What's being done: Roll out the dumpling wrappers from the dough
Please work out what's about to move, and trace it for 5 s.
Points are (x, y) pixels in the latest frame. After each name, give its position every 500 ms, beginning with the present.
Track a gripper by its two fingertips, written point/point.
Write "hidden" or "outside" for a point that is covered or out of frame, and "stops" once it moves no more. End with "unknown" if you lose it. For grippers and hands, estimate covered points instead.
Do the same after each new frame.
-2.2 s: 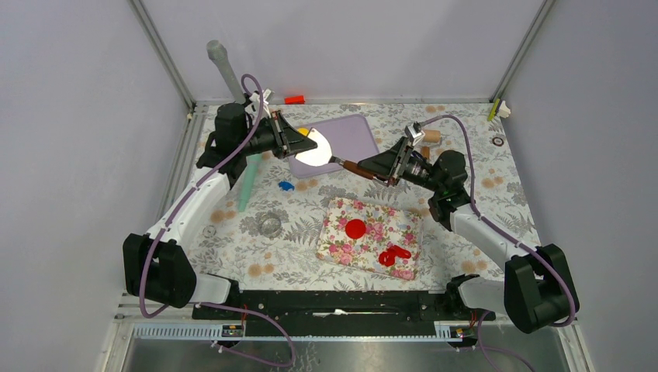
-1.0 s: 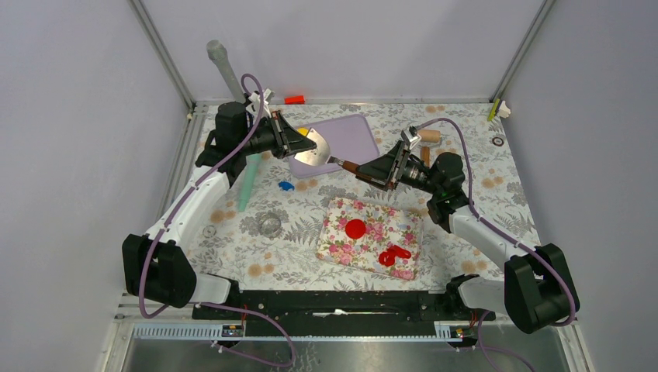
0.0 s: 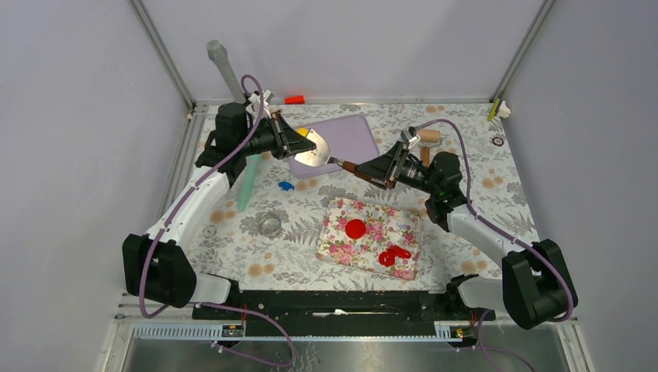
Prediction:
metal spatula with wooden handle: (332, 158) (331, 158) (331, 159) (331, 160) (338, 161) (374, 173) (393, 217) (398, 234) (391, 233) stops
robot's left gripper: (315, 144)/(315, 144) (315, 144)/(315, 144) (314, 146)/(314, 146) (314, 146)/(314, 146) (309, 152)/(317, 145) (302, 164)/(317, 156) (308, 221)/(330, 218) (313, 228)/(333, 225) (317, 226)/(336, 222) stops
robot's right gripper: (355, 167)/(355, 171) (355, 167)/(355, 170) (355, 167)/(355, 170) (355, 167)/(355, 171) (356, 168)/(357, 171) (395, 176)/(399, 181) (409, 217)/(414, 220) (411, 232)/(417, 236) (405, 230)/(411, 234) stops

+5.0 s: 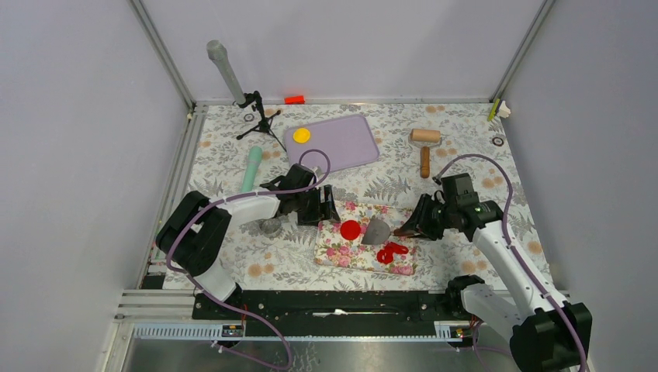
metal spatula with wooden handle: (391, 231) (383, 235) (378, 234) (380, 233) (375, 235) (375, 234) (376, 233) (384, 233) (391, 231) (397, 231) (397, 230)
flat red dough disc: (350, 229) (350, 229) (351, 229) (353, 229) (352, 228) (353, 228) (355, 227) (362, 227) (370, 227) (377, 227) (375, 227)
floral tray: (365, 237) (365, 237) (365, 237) (367, 237) (367, 237) (369, 237) (371, 238) (378, 239) (385, 239) (392, 240) (392, 239)
irregular red dough scrap: (392, 252) (392, 252) (392, 252) (393, 253) (393, 253) (394, 253) (397, 253) (402, 255) (409, 256) (416, 258) (415, 256)
robot's left gripper: (321, 223)/(339, 220) (322, 223)/(340, 220) (323, 222)/(340, 219) (324, 222)/(342, 219) (324, 222)/(342, 219) (324, 221)/(342, 218) (324, 222)/(342, 219) (325, 222)/(342, 219) (325, 222)/(342, 219) (325, 222)/(342, 219) (338, 224)/(352, 224)
robot's right gripper: (401, 231)/(407, 234) (394, 233)/(400, 236) (392, 234)/(398, 237) (394, 232)/(400, 236) (390, 237)/(395, 240) (388, 236)/(392, 240) (392, 235)/(397, 239) (398, 233)/(404, 237) (404, 230)/(410, 234) stops

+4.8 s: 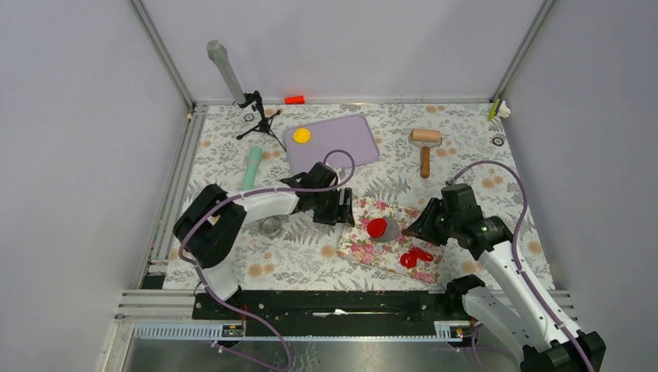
metal spatula with wooden handle: (398, 231) (395, 229) (392, 228) (389, 229) (386, 226) (385, 225) (384, 220) (380, 207) (377, 193) (365, 167) (346, 132)
flat red dough disc: (376, 227) (373, 225) (368, 223) (364, 219) (363, 218) (362, 217) (362, 212) (358, 200) (355, 187) (344, 164) (327, 134)
floral tray: (393, 240) (389, 237) (384, 233) (380, 229) stops
irregular red dough scrap: (416, 257) (412, 253) (408, 249) (404, 246) stops
robot's left gripper: (334, 223)/(353, 223) (343, 224)/(344, 224) (335, 219)/(335, 219) (335, 219)/(335, 219) (335, 218)/(335, 218) (335, 218)/(335, 218) (332, 221)/(334, 221) (323, 218)/(338, 219) (318, 191)/(337, 192) (291, 178)/(310, 175) (286, 177)/(304, 173)
robot's right gripper: (409, 230)/(415, 234) (406, 228)/(412, 232) (407, 229)/(413, 233) (402, 230)/(408, 234) (399, 231)/(403, 235) (396, 229)/(401, 234) (398, 230)/(403, 234) (398, 230)/(403, 234) (397, 218)/(401, 222) (380, 162)/(385, 165) (345, 130)/(351, 130)

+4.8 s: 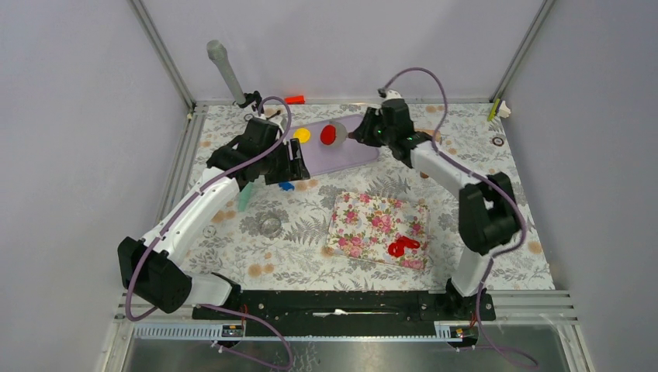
metal spatula with wooden handle: (347, 134) (344, 130) (338, 127) (333, 124) (337, 123) (344, 126) (339, 129) stops
robot's left gripper: (289, 178)/(307, 175) (283, 175)/(301, 171) (283, 176)/(301, 171) (283, 176)/(301, 171) (291, 171)/(306, 166) (314, 155)/(320, 152) (332, 134)/(337, 131) (332, 131)/(336, 129) stops
robot's right gripper: (354, 134)/(361, 135) (343, 127)/(350, 127) (338, 126)/(345, 124) (334, 125)/(340, 121) (334, 127)/(341, 125) (348, 126)/(354, 127) (344, 130)/(350, 132) (344, 130)/(350, 132) (343, 133)/(348, 134) (343, 135)/(349, 137) (347, 137)/(352, 139)

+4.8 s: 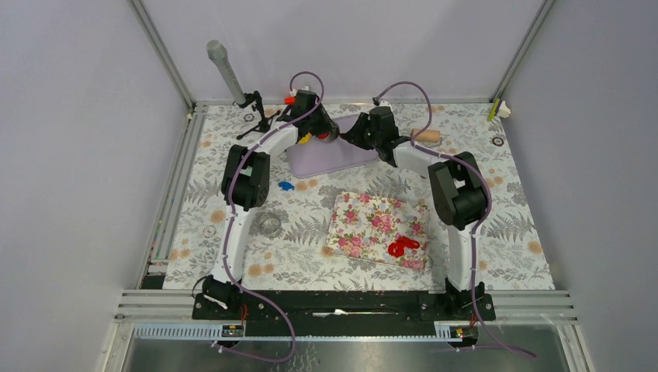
metal spatula with wooden handle: (341, 134) (344, 134) (347, 134) (352, 134) (364, 135) (399, 117) (447, 152) (461, 179) (458, 185) stops
robot's left gripper: (330, 128)/(334, 125) (329, 128)/(333, 126) (329, 128)/(333, 126) (329, 126)/(333, 124) (329, 127)/(334, 124) (333, 122)/(339, 119) (341, 127)/(349, 123) (321, 176)/(332, 175) (300, 193)/(316, 192) (271, 170)/(299, 168) (250, 169)/(281, 165)
robot's right gripper: (345, 136)/(351, 138) (349, 137)/(355, 139) (352, 137)/(357, 139) (356, 137)/(362, 138) (368, 135)/(374, 136) (404, 120)/(411, 123) (457, 162)/(463, 168) (469, 177)/(472, 184) (474, 169)/(486, 195) (505, 142)/(525, 168) (507, 142)/(530, 167)

